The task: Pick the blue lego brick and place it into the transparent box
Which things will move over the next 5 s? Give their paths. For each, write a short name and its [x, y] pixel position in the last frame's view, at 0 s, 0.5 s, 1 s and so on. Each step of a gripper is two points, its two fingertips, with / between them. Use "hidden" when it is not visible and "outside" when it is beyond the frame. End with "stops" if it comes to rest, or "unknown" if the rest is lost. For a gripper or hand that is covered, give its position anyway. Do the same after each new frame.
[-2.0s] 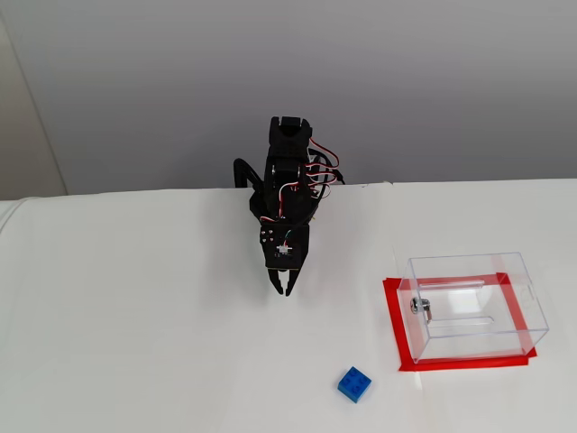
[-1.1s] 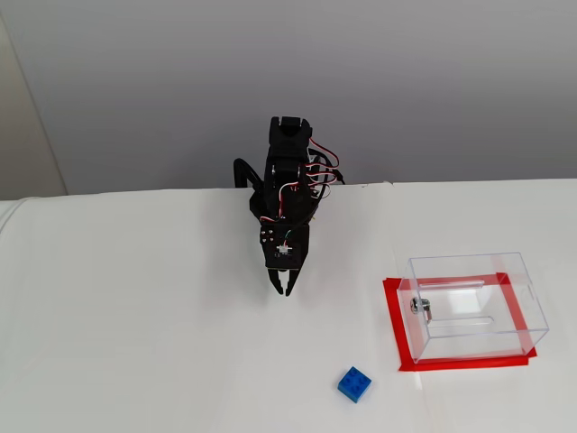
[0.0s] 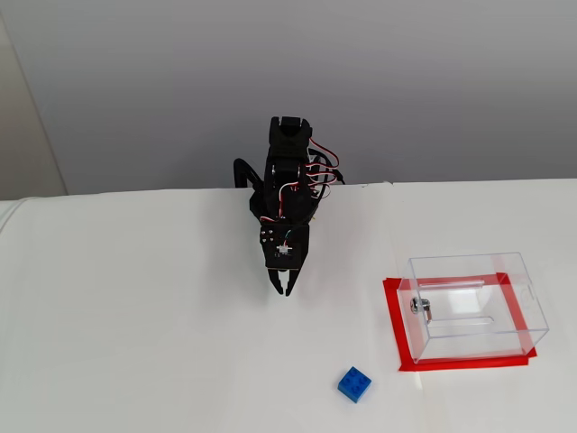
black gripper: [281, 293]/[287, 295] [281, 293]/[287, 295] [281, 293]/[287, 295] [281, 293]/[287, 295] [281, 293]/[287, 295] [280, 293]/[286, 295] [292, 293]/[297, 294] [303, 292]/[308, 293] [308, 290]/[315, 290] [298, 277]/[303, 278] [262, 295]/[268, 298]

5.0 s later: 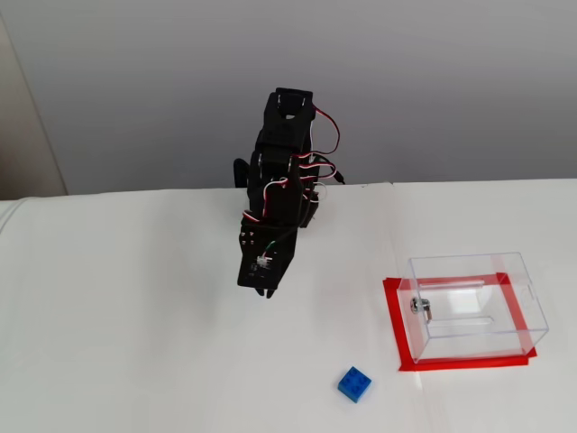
black gripper: [262, 295]/[268, 298] [237, 292]/[243, 294] [279, 307]/[285, 308] [321, 320]/[329, 320] [322, 336]/[334, 337] [310, 349]/[331, 354] [313, 357]/[338, 363] [325, 363]/[349, 372] [337, 369]/[360, 381] [340, 375]/[364, 387] [342, 380]/[366, 393]

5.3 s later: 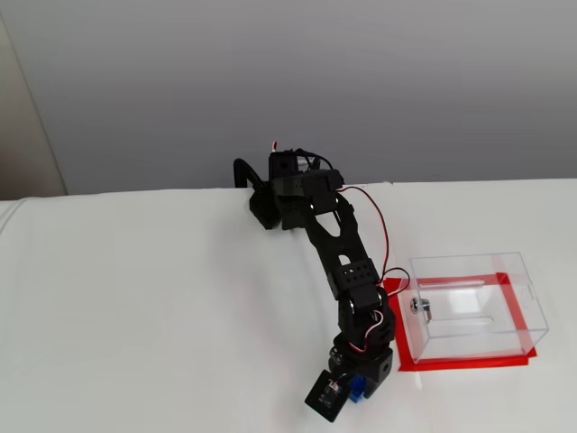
blue lego brick: [354, 385] [355, 387] [359, 389] [365, 382] [372, 364] [391, 344] [451, 313] [496, 281] [506, 269] [503, 270] [459, 294]
black gripper: [343, 383]/[367, 397] [343, 385]/[366, 399] [346, 387]/[370, 400] [352, 383]/[377, 393] [359, 368]/[387, 372] [377, 351]/[410, 349] [437, 326]/[467, 310] [487, 296]/[507, 273] [501, 285]/[514, 259] [499, 286]/[510, 260] [496, 289]/[511, 263]

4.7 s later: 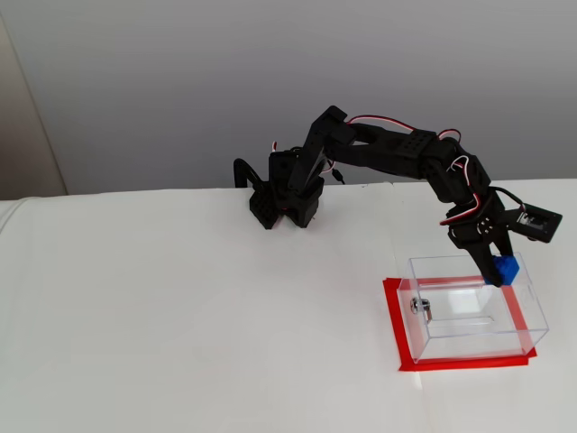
blue lego brick: [503, 271] [430, 310] [435, 336] stops
black gripper: [499, 286]/[510, 261] [494, 291]/[511, 264] [496, 290]/[511, 264] [478, 281]/[489, 265] [460, 272]/[467, 265] [418, 258]/[424, 256] [369, 252]/[376, 250] [335, 261]/[341, 261] [309, 270]/[315, 271] [297, 278]/[303, 279] [296, 284]/[302, 285]

